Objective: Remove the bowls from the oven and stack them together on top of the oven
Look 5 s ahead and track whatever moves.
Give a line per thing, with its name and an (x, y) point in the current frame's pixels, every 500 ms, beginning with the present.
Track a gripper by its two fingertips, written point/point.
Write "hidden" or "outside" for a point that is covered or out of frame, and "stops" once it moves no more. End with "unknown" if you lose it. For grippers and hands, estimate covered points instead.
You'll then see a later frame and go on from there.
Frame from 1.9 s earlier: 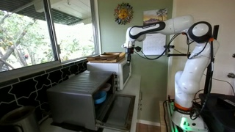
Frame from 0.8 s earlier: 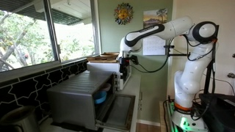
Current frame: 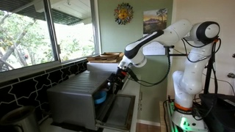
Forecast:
blue bowl: (98, 97) (98, 97) (98, 97) (98, 97) (104, 95) (116, 89) (121, 81) (111, 75) (100, 77) (96, 78) (96, 78)
gripper: (115, 94)/(108, 90) (112, 97)/(105, 91) (111, 101)/(104, 96) (109, 101)/(104, 96) (108, 97)/(107, 97) (116, 96)/(116, 95) (128, 81)/(128, 81) (118, 77)/(117, 77) (106, 78)/(105, 78) (104, 77)/(99, 76) (113, 74)/(104, 71)

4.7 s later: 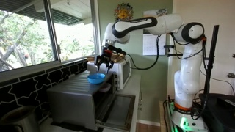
purple bowl: (104, 87) (104, 87) (104, 87) (104, 87) (104, 87) (104, 87) (105, 87) (107, 88) (116, 88) (119, 79) (121, 67)
gripper: (106, 74)/(98, 72) (119, 78)/(112, 75) (122, 87)/(115, 85) (119, 90)/(111, 85) (117, 91)/(109, 84) (114, 93)/(108, 88) (110, 92)/(108, 90) (112, 91)/(111, 91) (121, 91)/(121, 90) (125, 83)/(124, 83) (126, 70)/(126, 69)

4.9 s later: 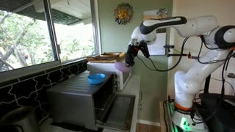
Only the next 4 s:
purple bowl: (123, 67) (110, 65) (97, 69) (95, 70) (94, 72) (95, 77) stops
gripper: (127, 71)/(127, 71) (116, 70)/(115, 70) (105, 73)/(104, 72) (104, 71)/(103, 71) (103, 73)/(102, 72) (105, 71)/(99, 71) (107, 69)/(97, 68) (114, 56)/(108, 55) (117, 46)/(113, 43)

